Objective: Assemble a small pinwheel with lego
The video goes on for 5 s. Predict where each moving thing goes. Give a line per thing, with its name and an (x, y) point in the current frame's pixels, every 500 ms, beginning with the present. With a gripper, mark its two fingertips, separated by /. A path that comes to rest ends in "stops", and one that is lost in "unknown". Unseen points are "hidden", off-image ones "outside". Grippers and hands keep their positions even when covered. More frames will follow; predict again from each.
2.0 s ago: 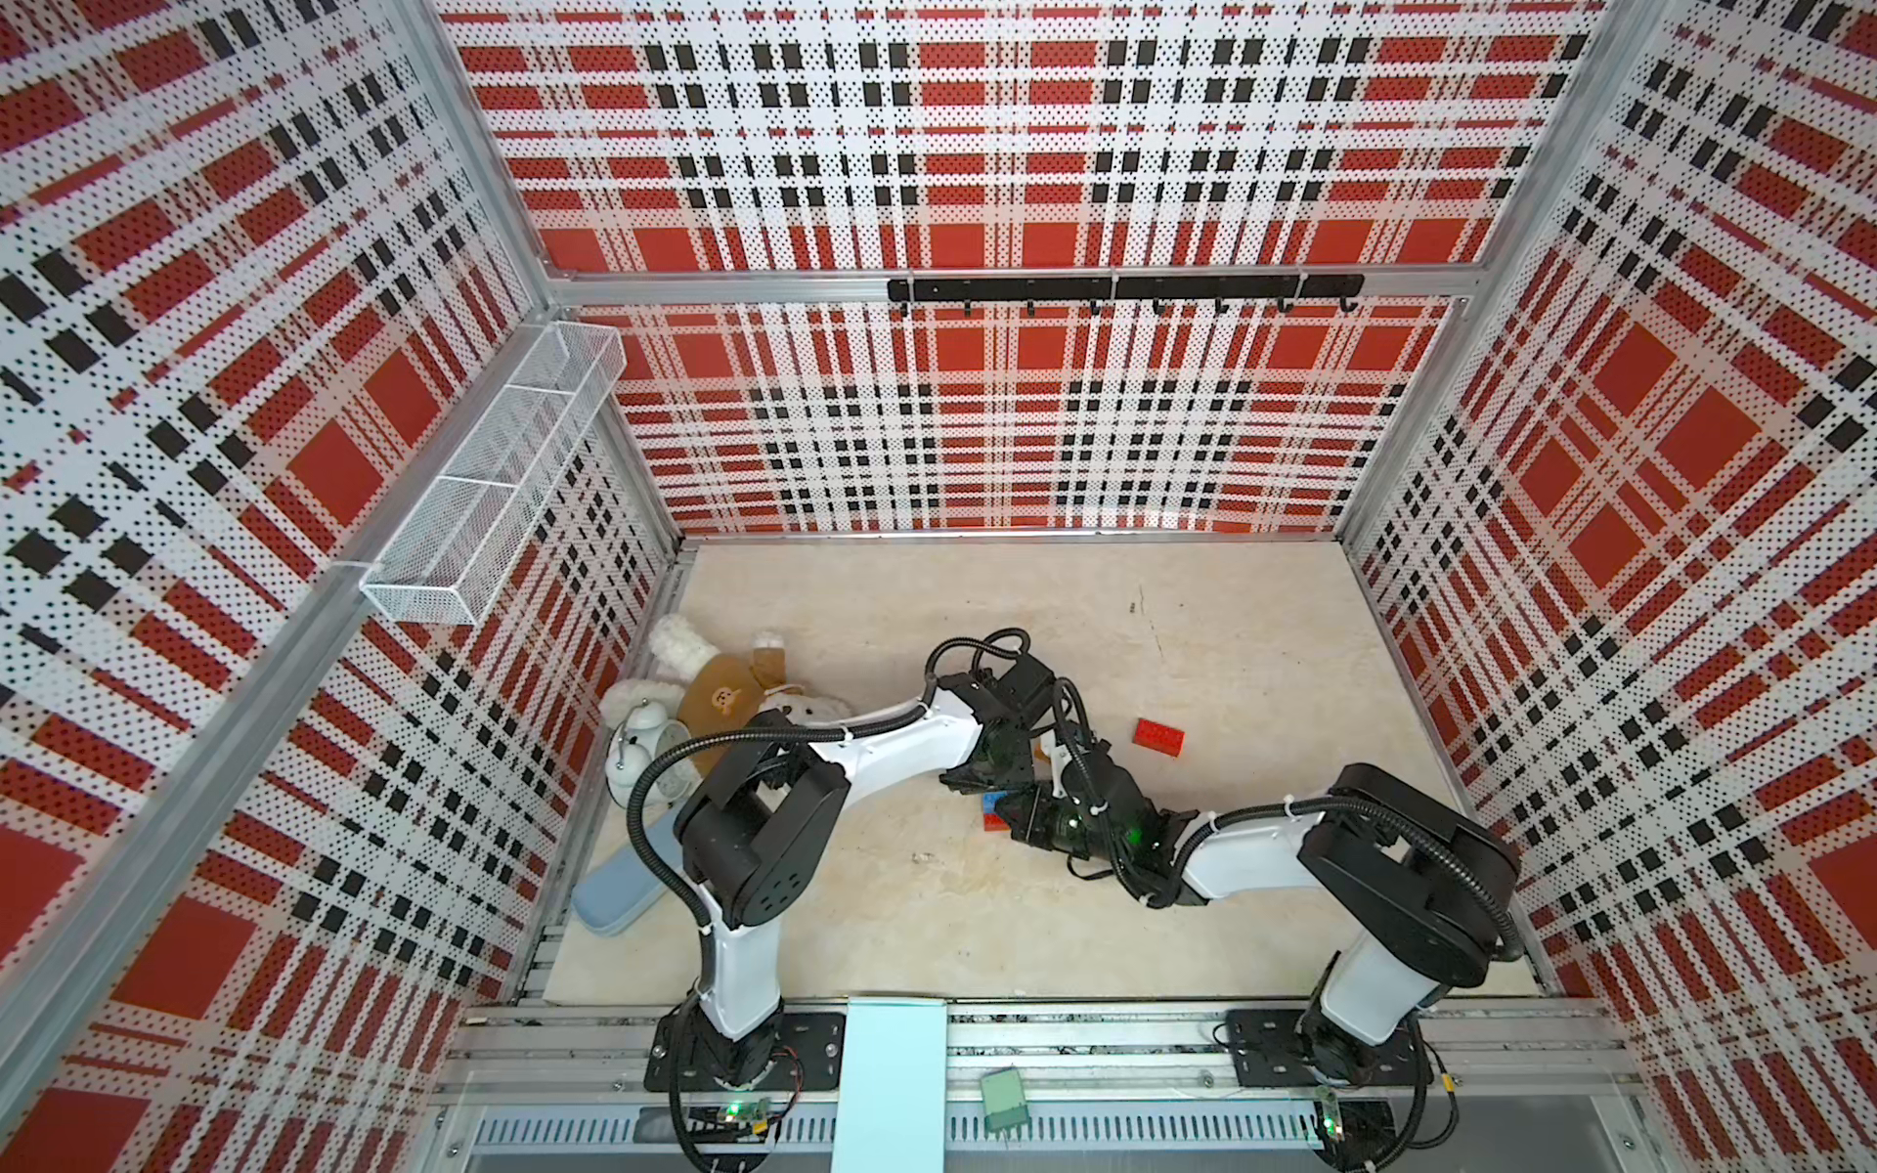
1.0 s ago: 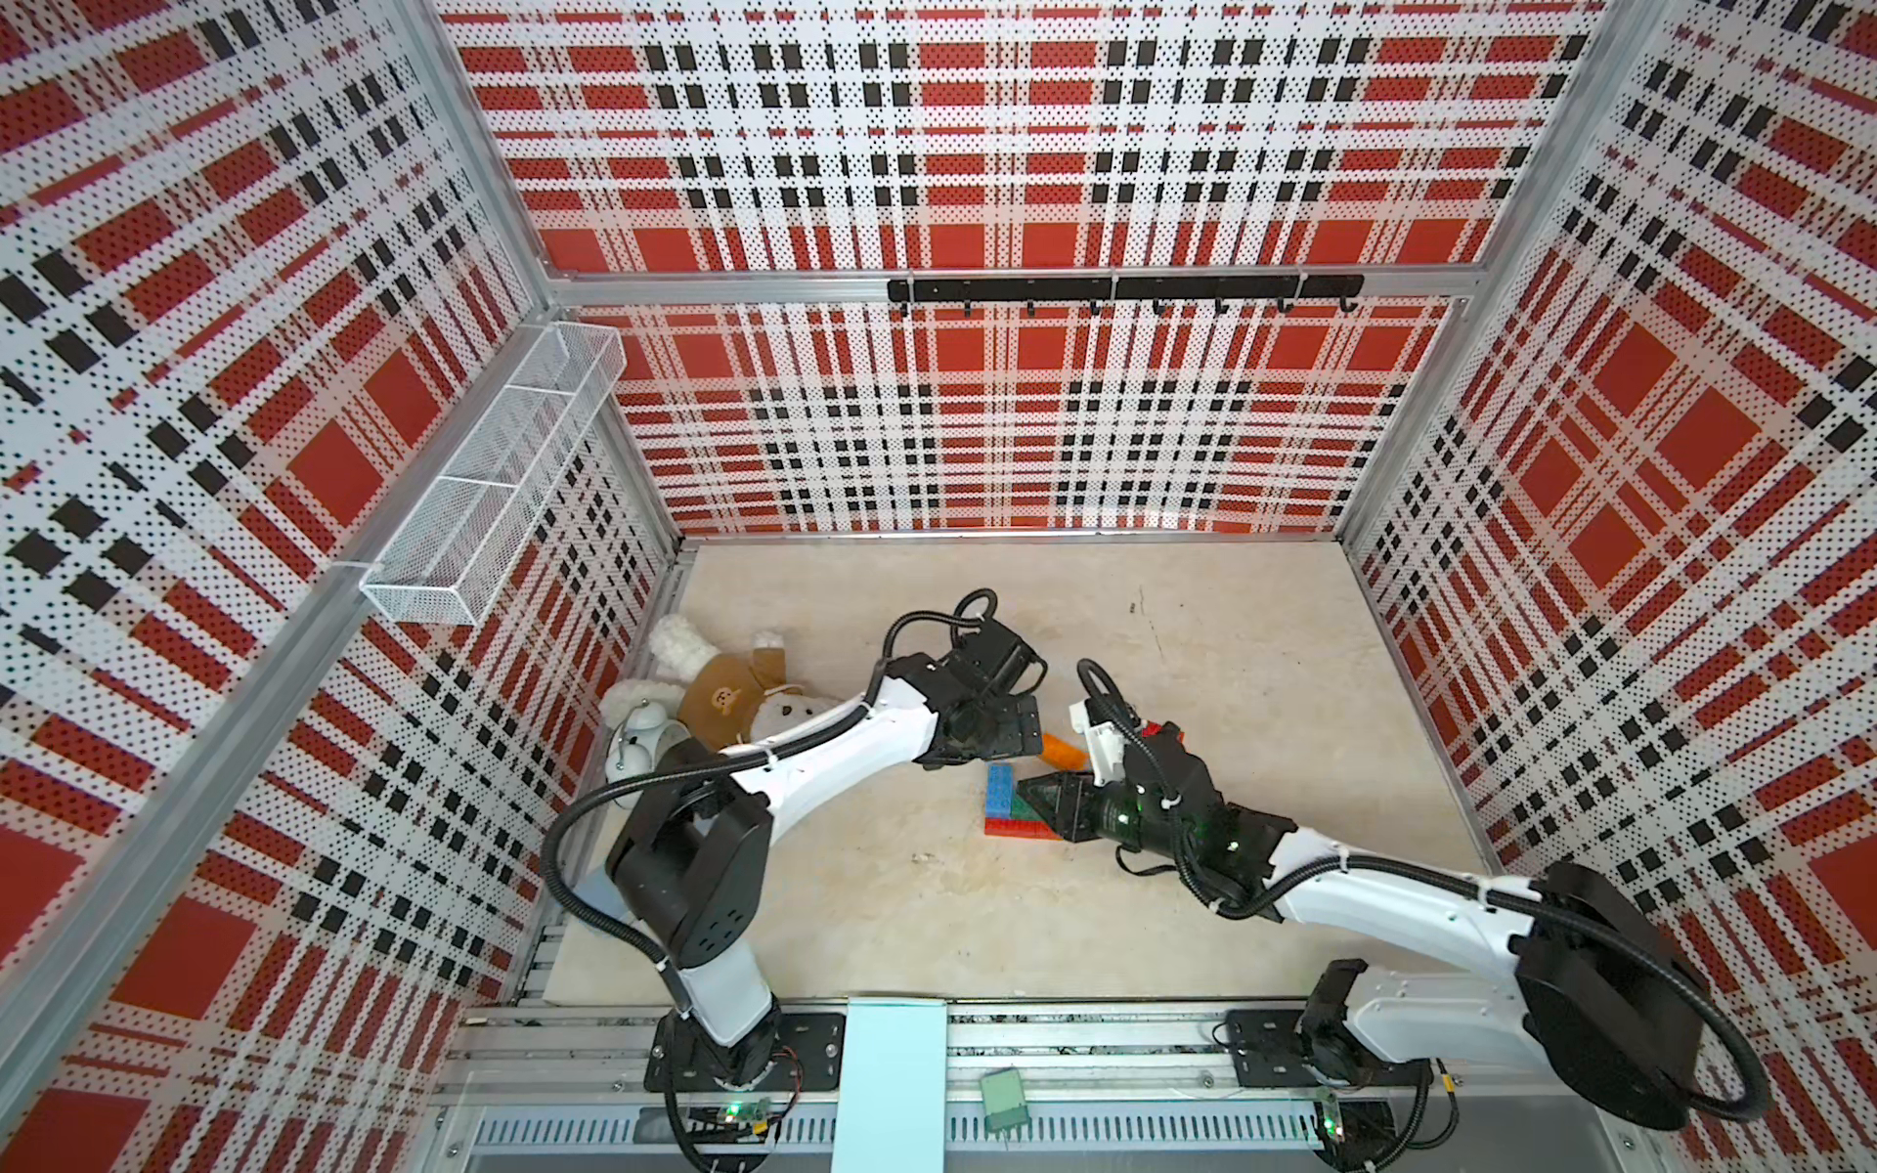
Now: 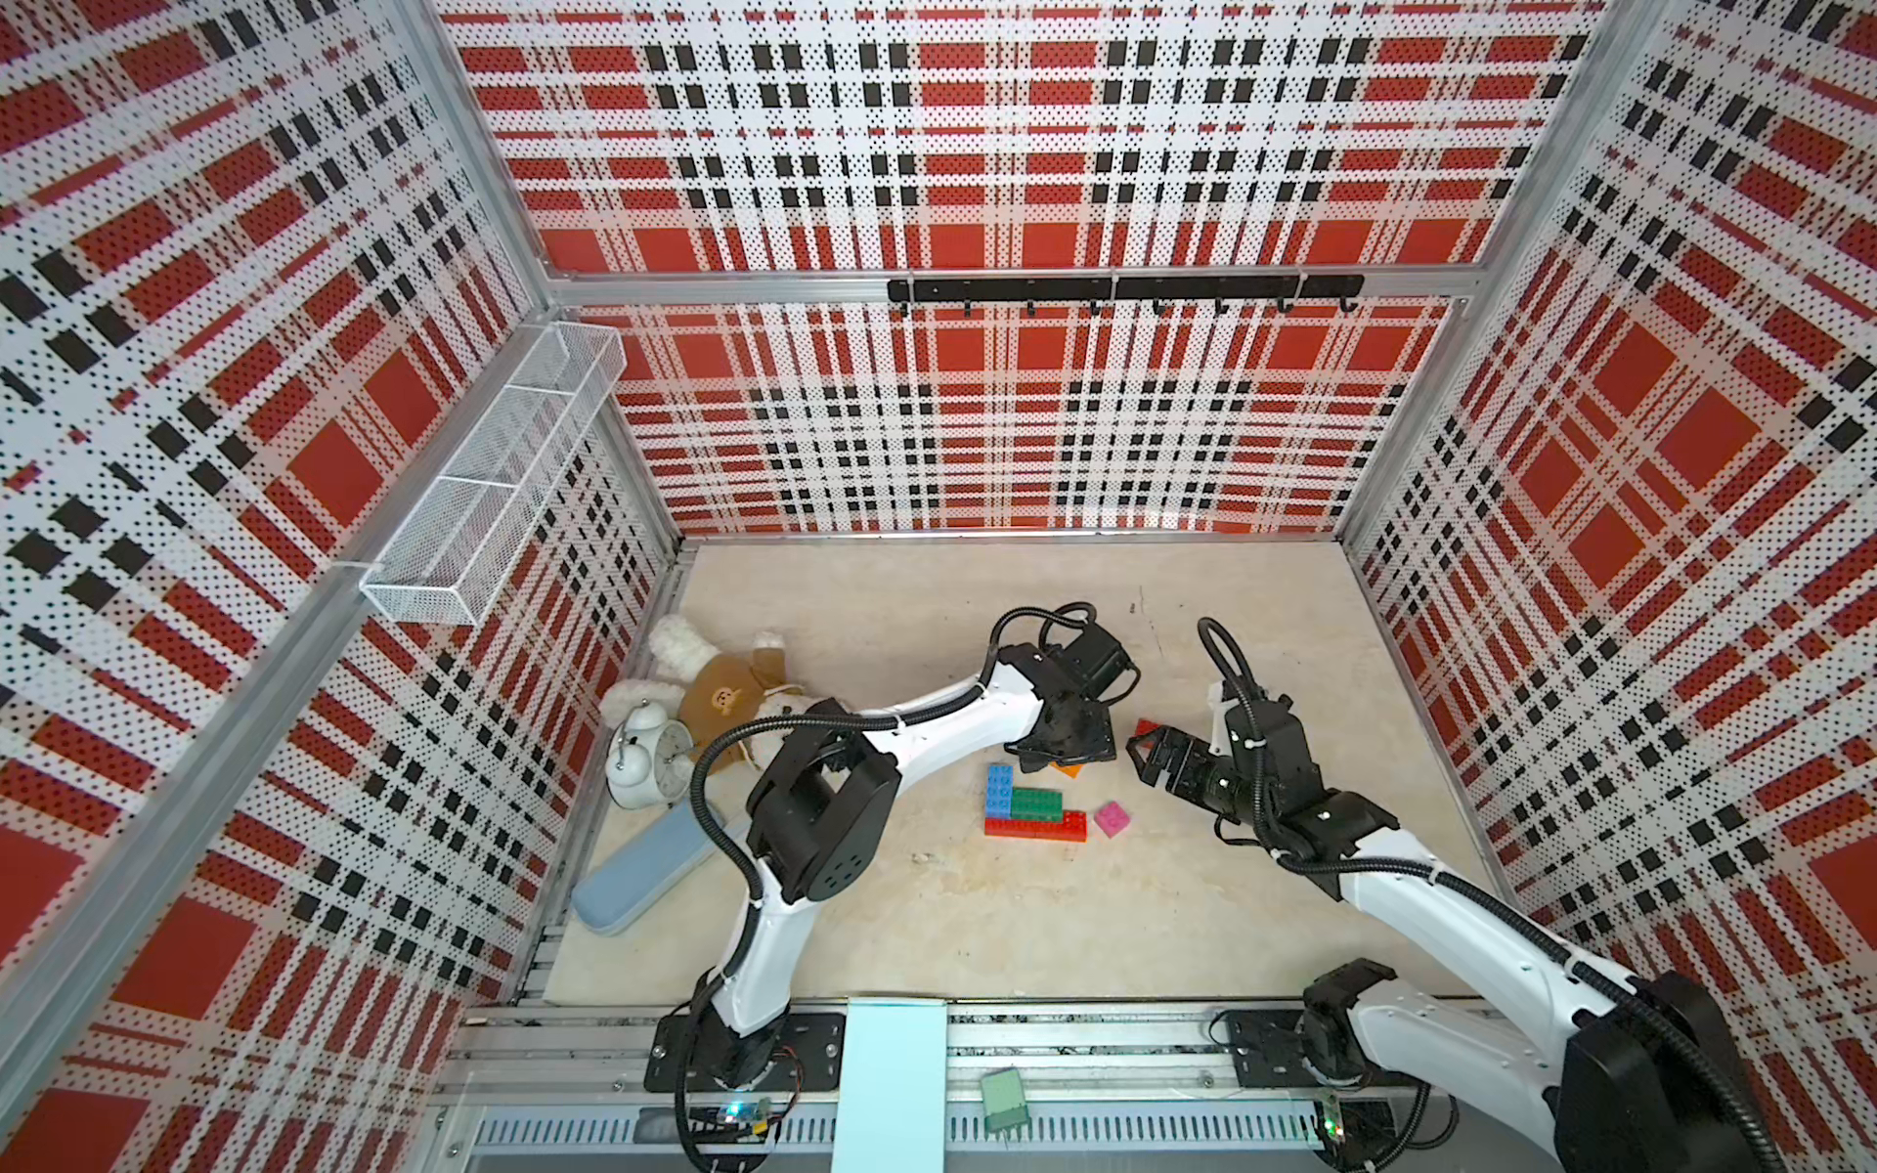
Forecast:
orange lego brick: (1062, 754) hidden (1067, 745) (1063, 743) hidden hidden (962, 783) (971, 788) (990, 817) (1004, 829) (1012, 809)
robot's left gripper: (1048, 758)/(1102, 750) (1048, 775)/(1098, 759) (1061, 749)/(1093, 741) (1045, 743)/(1068, 740) (1051, 720)/(1076, 718) (998, 738)/(1024, 740) (948, 793)/(972, 801) (960, 800)/(981, 814) (975, 826)/(995, 843) (979, 848)/(999, 866) (984, 822)/(1003, 840)
robot's right gripper: (1132, 742)/(1186, 767) (1147, 739)/(1201, 765) (1149, 745)/(1202, 771) (1145, 751)/(1198, 778) (1144, 751)/(1197, 778) (1135, 752)/(1185, 776) (1083, 827)/(1091, 828) (1082, 833)/(1086, 834) (1075, 767)/(1080, 769) (1082, 737)/(1089, 740) (1079, 785)/(1081, 786)

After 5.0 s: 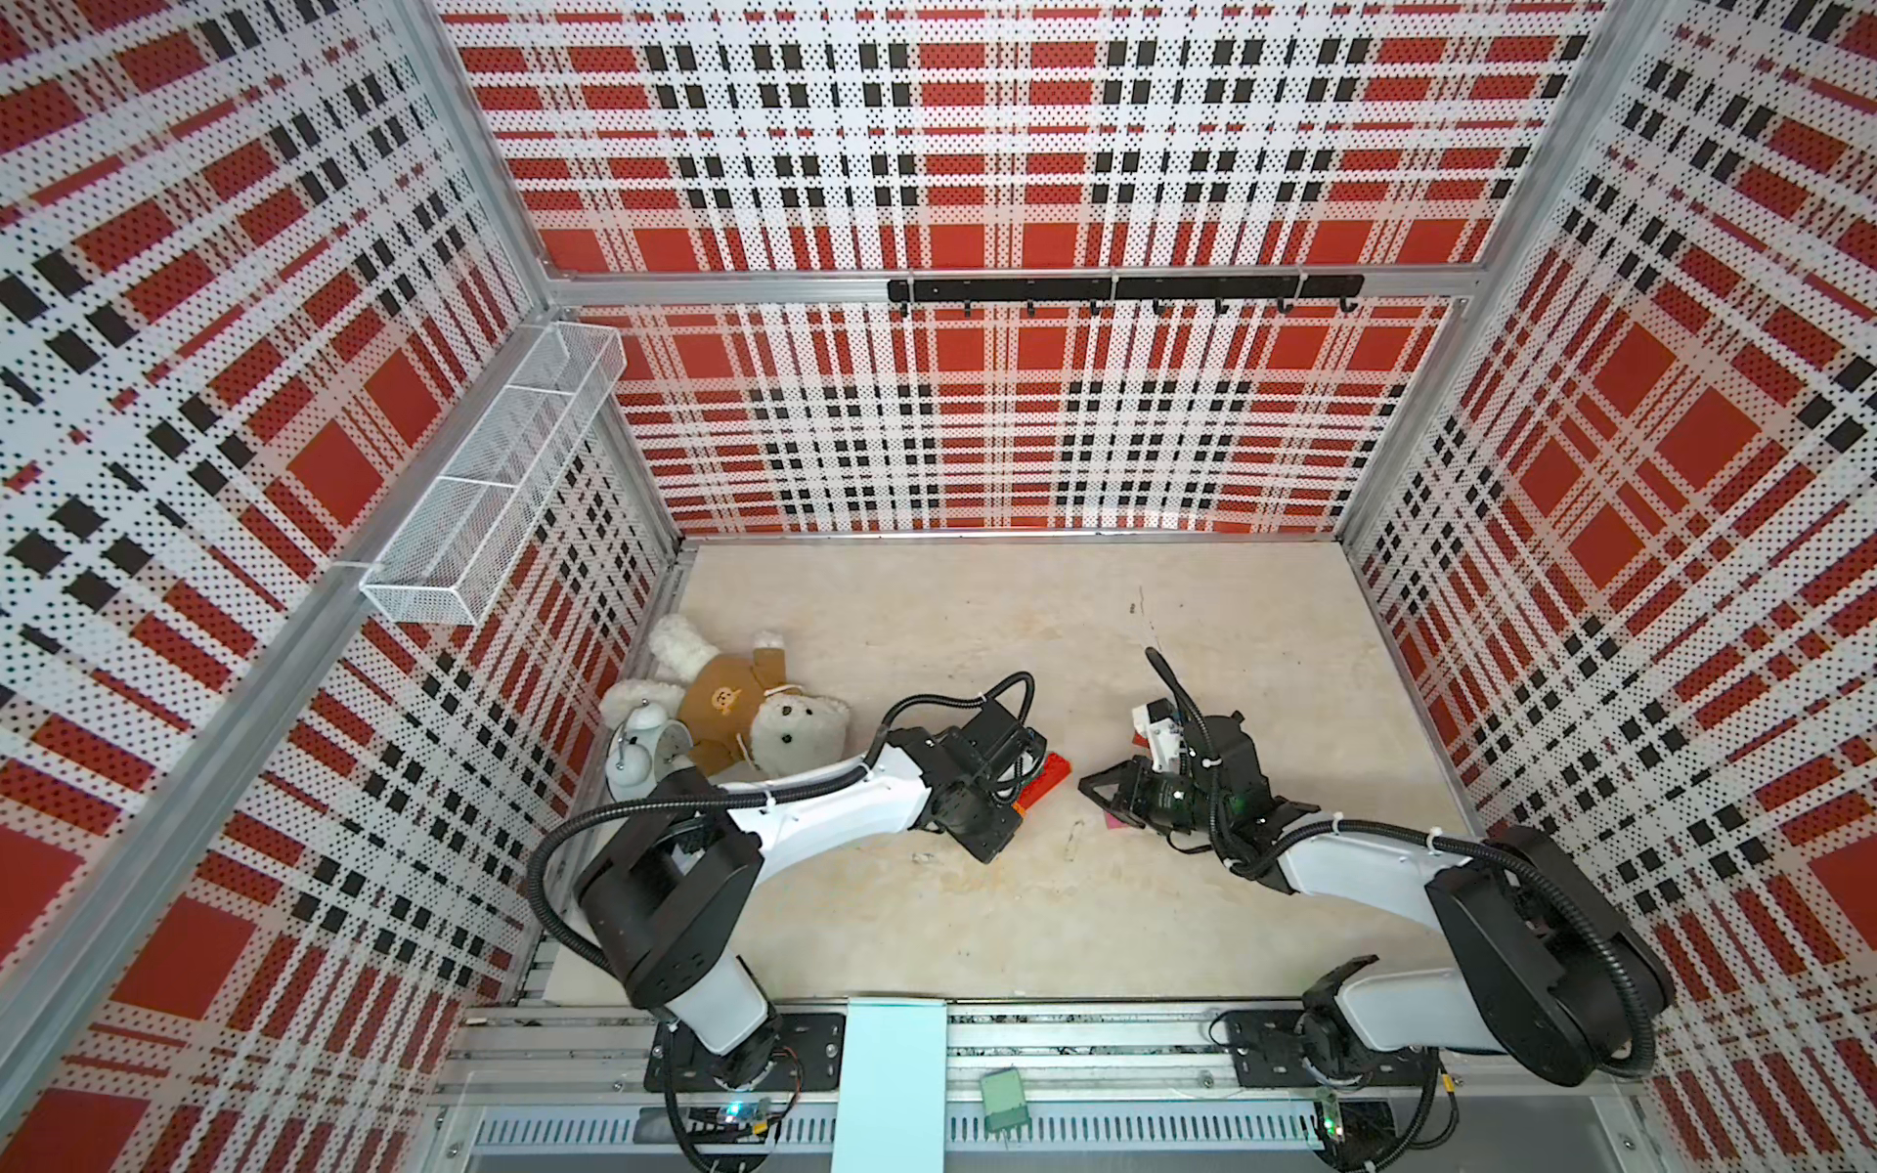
orange lego brick: (1012, 809) (1012, 809) (1082, 859) (1104, 878) (1109, 886) (1109, 886) (1109, 887) (1101, 861) (1032, 825) (993, 807) (1001, 812)
robot's left gripper: (984, 822)/(1003, 840) (987, 821)/(1005, 840) (1050, 861)/(1064, 886) (1085, 874)/(1101, 909) (1074, 881)/(1091, 920) (1082, 879)/(1098, 915) (1078, 887)/(1090, 914) (1075, 849)/(1089, 875) (995, 827)/(1014, 846) (968, 824)/(987, 839) (976, 823)/(995, 839)
robot's right gripper: (1079, 785)/(1081, 786) (1064, 792)/(1065, 792) (1178, 750)/(1179, 750) (1191, 778)/(1192, 778) (1190, 781)/(1191, 782) (1190, 783)/(1191, 784) (1189, 783)/(1191, 785) (1179, 767)/(1182, 769) (1110, 761)/(1112, 762) (1073, 746)/(1075, 747) (1062, 747)/(1064, 747)

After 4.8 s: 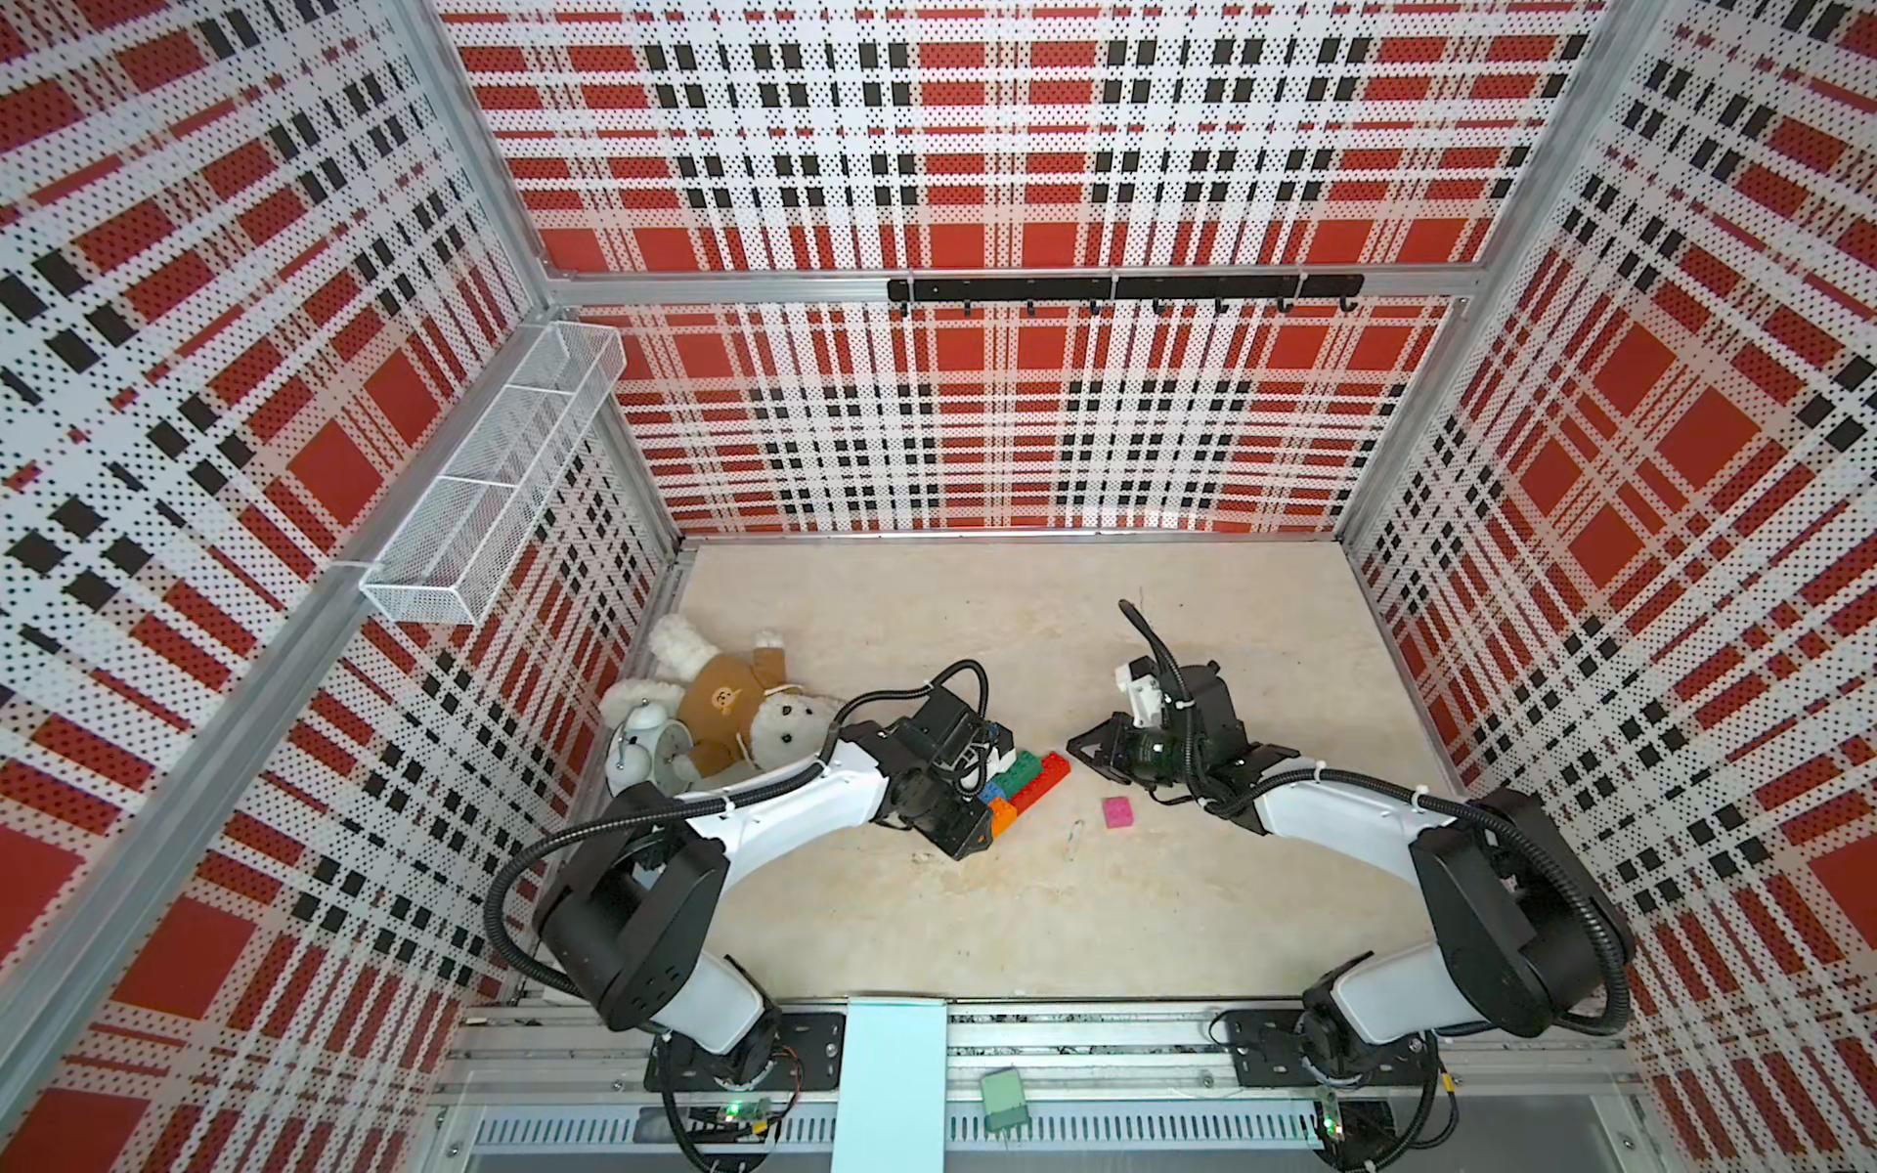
robot's right gripper: (1067, 746)/(1069, 747) (1061, 747)/(1062, 748) (1061, 748)/(1062, 748) (1033, 772)/(1034, 772) (1019, 786)/(1020, 786) (1016, 786)/(1016, 786) (1015, 785)/(1016, 785) (1016, 785)/(1017, 785) (1017, 784)/(1017, 784) (1023, 792)/(1024, 792) (1024, 760)/(1025, 760)

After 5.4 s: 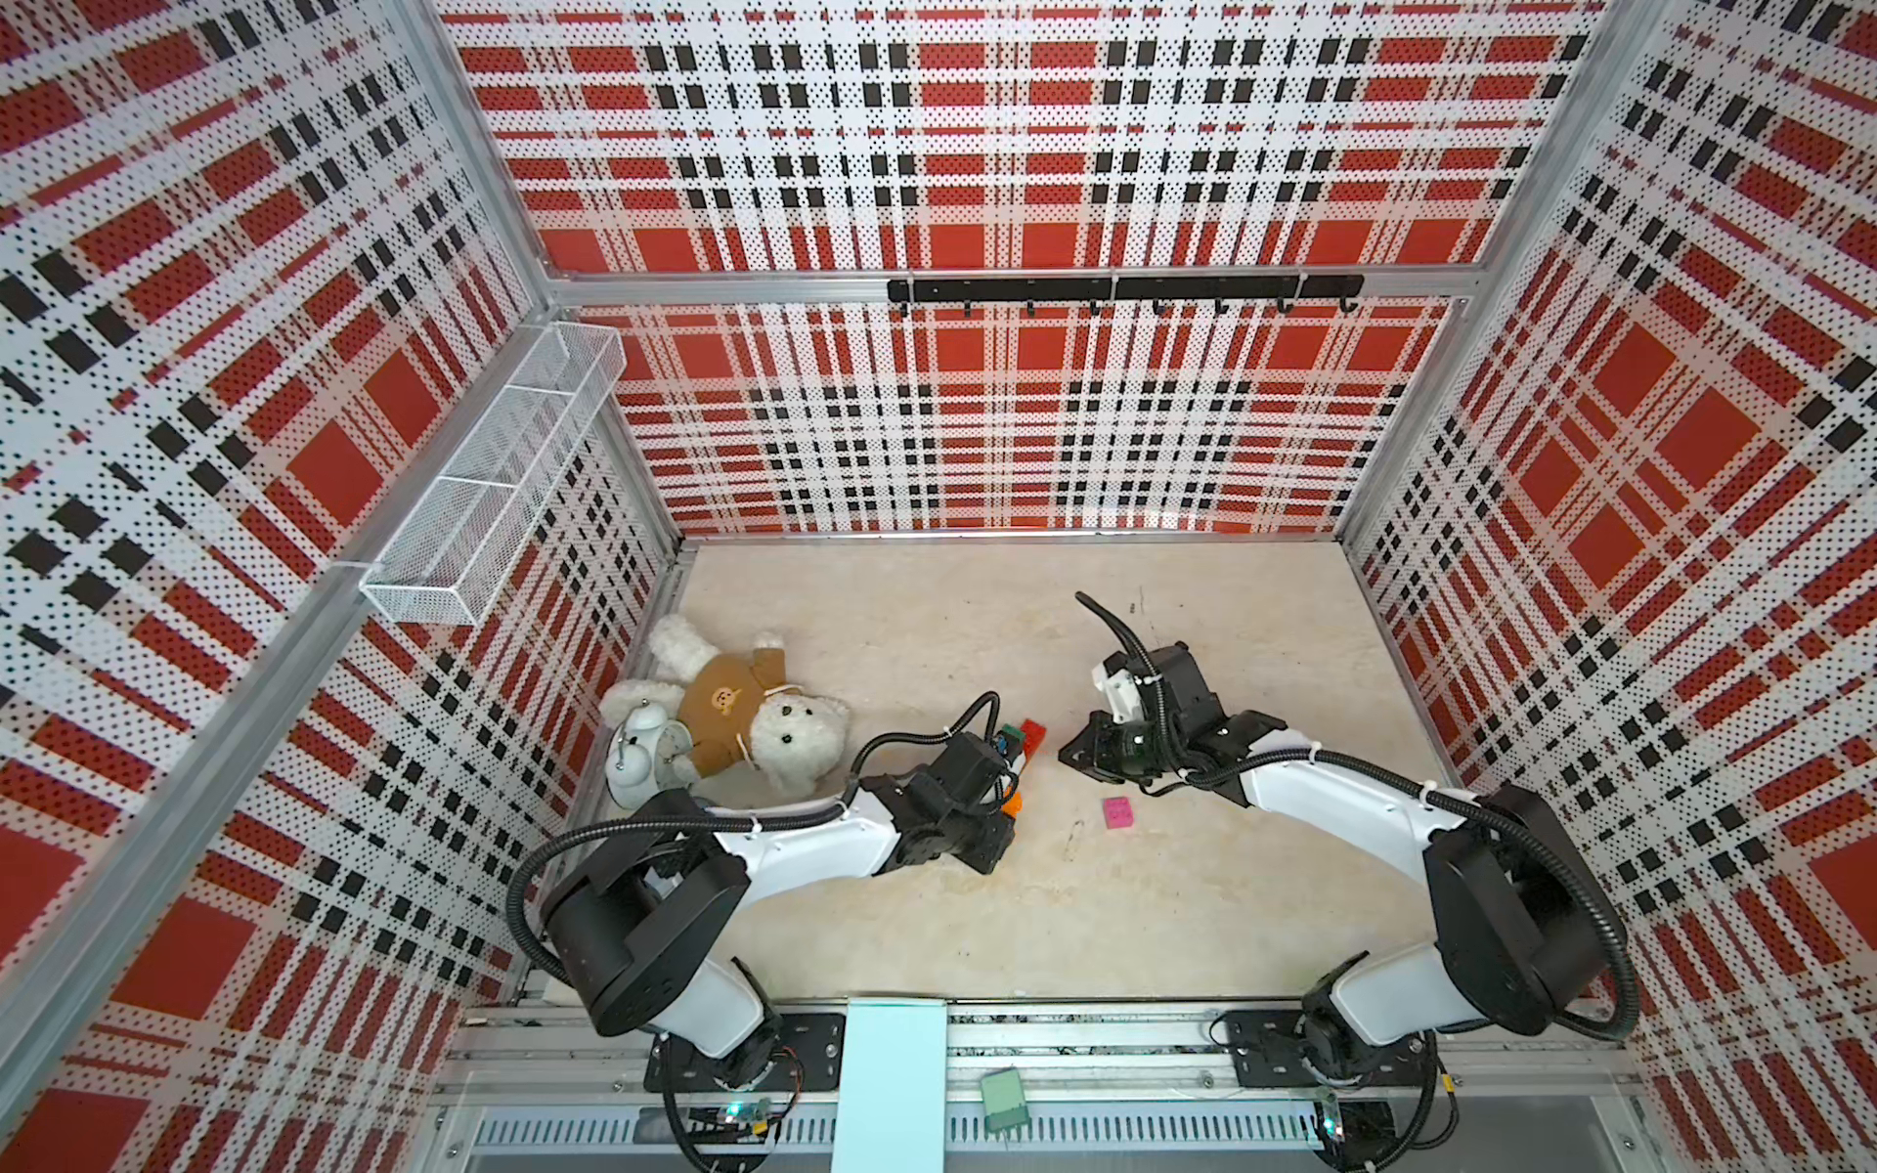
orange lego brick: (1006, 809) (1032, 821) (1116, 873) (1129, 891) (1147, 910) (1159, 918) (1165, 920) (1158, 888) (1135, 770) (1116, 669) (1118, 673)
robot's left gripper: (986, 824)/(1012, 840) (1017, 841)/(1033, 852) (1108, 894)/(1120, 906) (1100, 869)/(1127, 889) (1099, 846)/(1123, 866) (1121, 889)/(1143, 925) (1141, 912)/(1160, 953) (1138, 912)/(1152, 941) (1099, 760)/(1116, 771) (1109, 700)/(1114, 702) (1118, 708)/(1121, 710)
robot's right gripper: (1059, 756)/(1060, 756) (1091, 745)/(1093, 745) (1129, 749)/(1131, 750) (1137, 755)/(1139, 756) (1157, 770)/(1158, 770) (1187, 821)/(1188, 821) (1216, 788)/(1223, 795) (1218, 780)/(1225, 787) (1185, 714)/(1204, 735) (1138, 687)/(1140, 688) (1116, 678)/(1113, 678)

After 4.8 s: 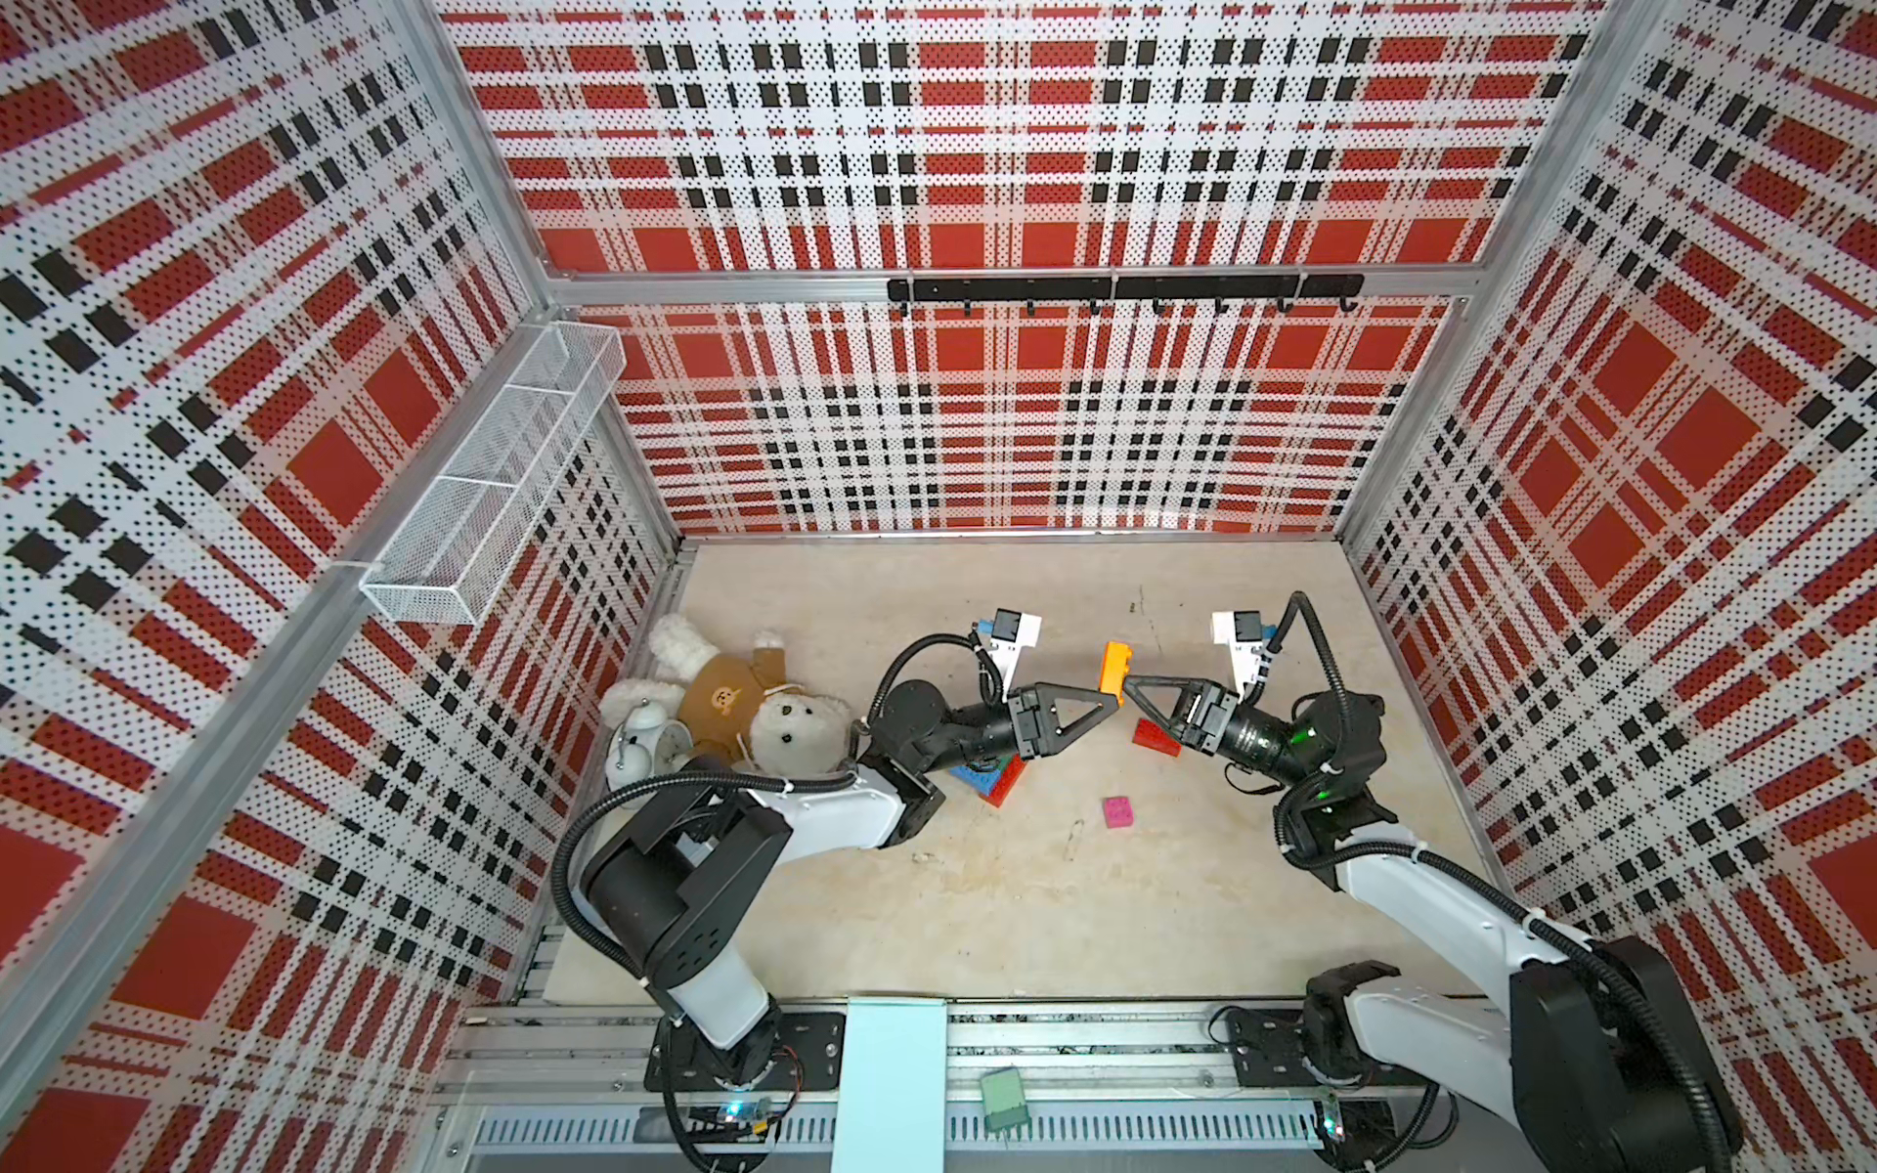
orange lego brick: (1115, 669) (1121, 678) (1121, 680) (1138, 689) (1098, 770) (1076, 802) (1068, 811) (1065, 815) (1065, 815) hidden hidden
robot's left gripper: (1114, 703)/(1117, 705) (1121, 713)/(1124, 715) (1120, 713)/(1122, 715) (1104, 717)/(1121, 733) (1000, 736)/(1071, 784) (856, 724)/(925, 730) (849, 753)/(907, 732) (864, 760)/(921, 743) (994, 820)/(1062, 848) (1042, 821)/(1095, 842) (1047, 815)/(1084, 829)
robot's right gripper: (1125, 681)/(1125, 682) (1112, 678)/(1110, 677) (1114, 677)/(1114, 677) (1125, 683)/(1131, 686) (1094, 755)/(1112, 759) (1072, 798)/(1091, 805) (1063, 803)/(1082, 809) (1048, 800)/(1083, 812) (1130, 694)/(1189, 726) (1166, 719)/(1224, 751) (1161, 719)/(1219, 751)

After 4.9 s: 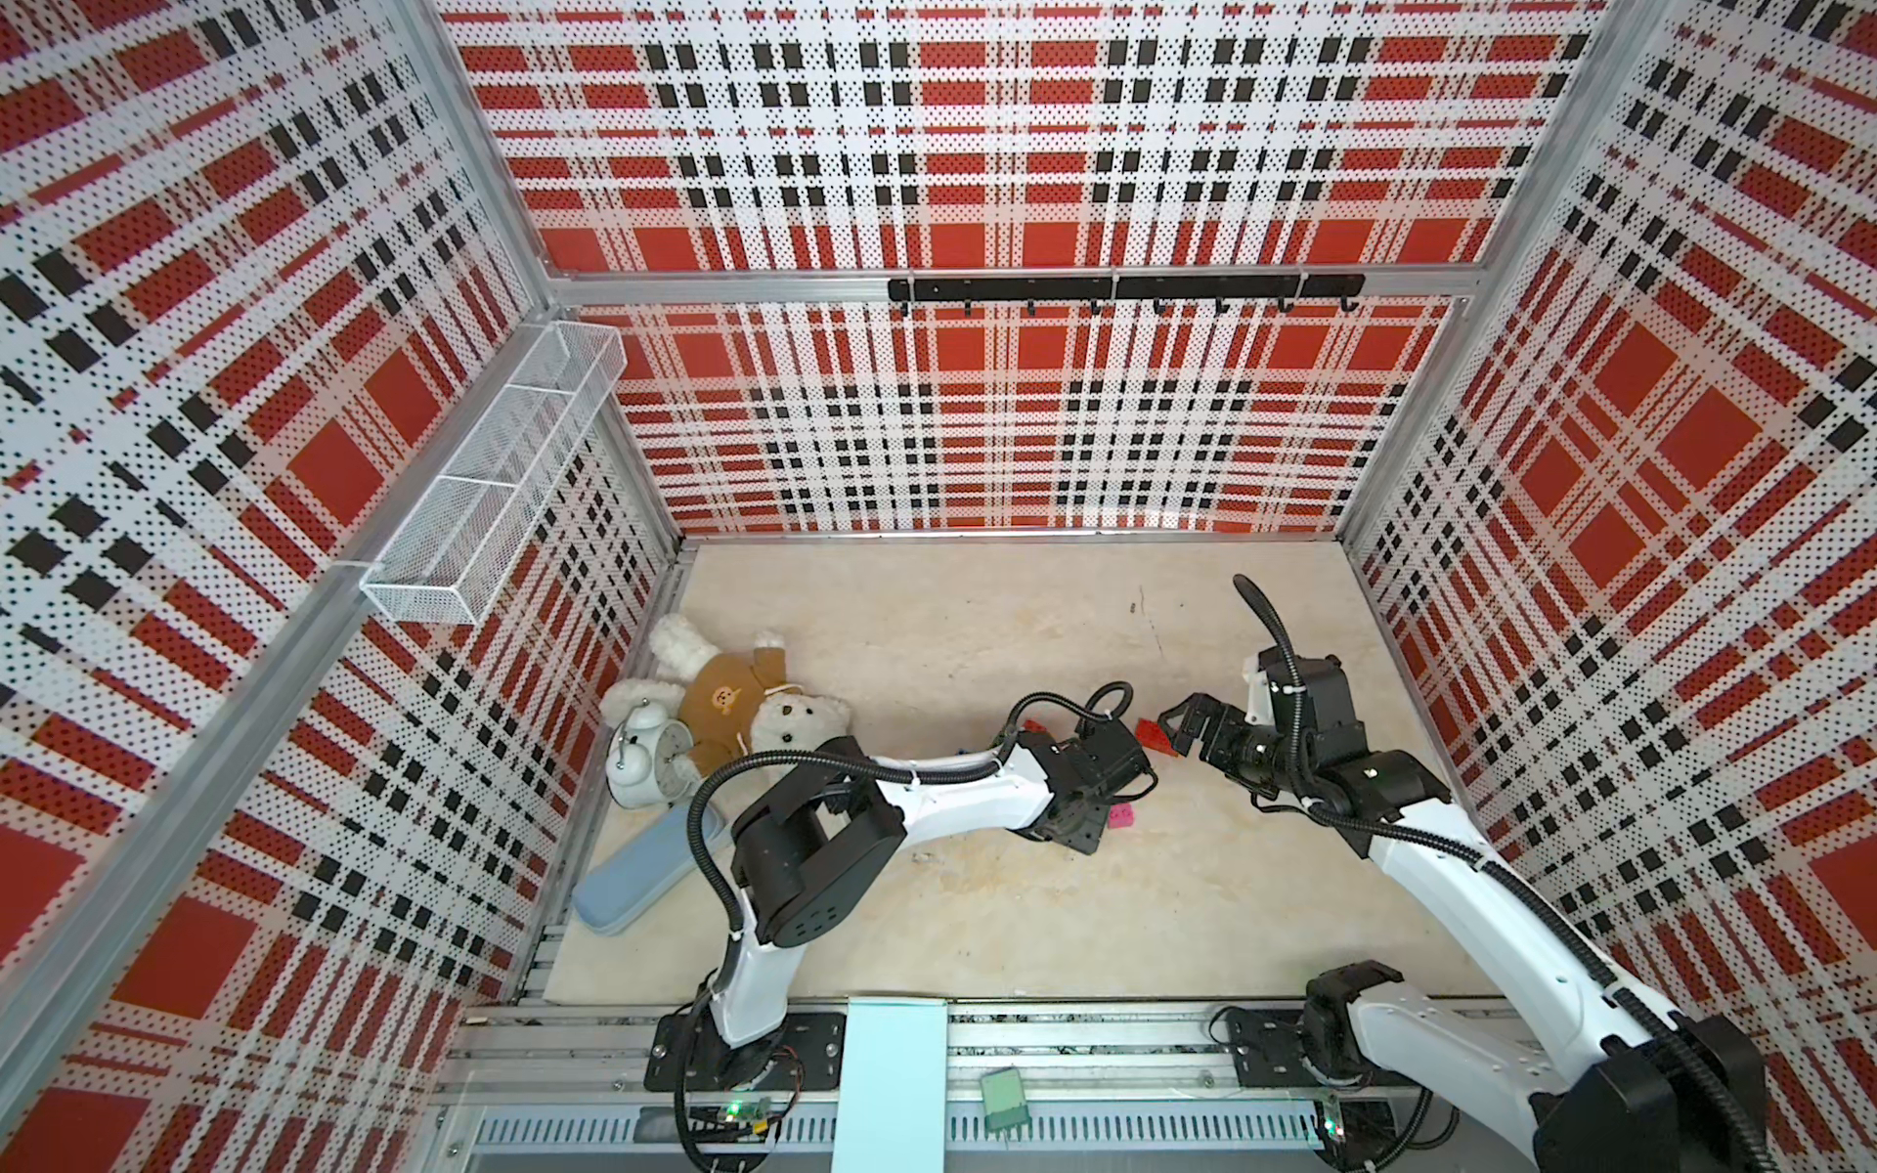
robot's left gripper: (1047, 814)/(1085, 829) (1052, 826)/(1082, 838) (1042, 824)/(1069, 833) (963, 823)/(989, 831) (981, 808)/(1006, 818) (975, 803)/(1000, 815) (1025, 859)/(1047, 876) (1018, 860)/(1051, 887) (1021, 866)/(1048, 888) (1026, 864)/(1051, 883) (1005, 802)/(1029, 814)
robot's right gripper: (1162, 719)/(1219, 750) (1161, 720)/(1218, 752) (1157, 717)/(1209, 747) (1111, 733)/(1117, 737) (1066, 734)/(1067, 734) (1054, 721)/(1055, 721) (1101, 719)/(1102, 720) (1125, 735)/(1134, 742) (1131, 750)/(1144, 760) (1130, 752)/(1143, 761) (1108, 747)/(1119, 755)

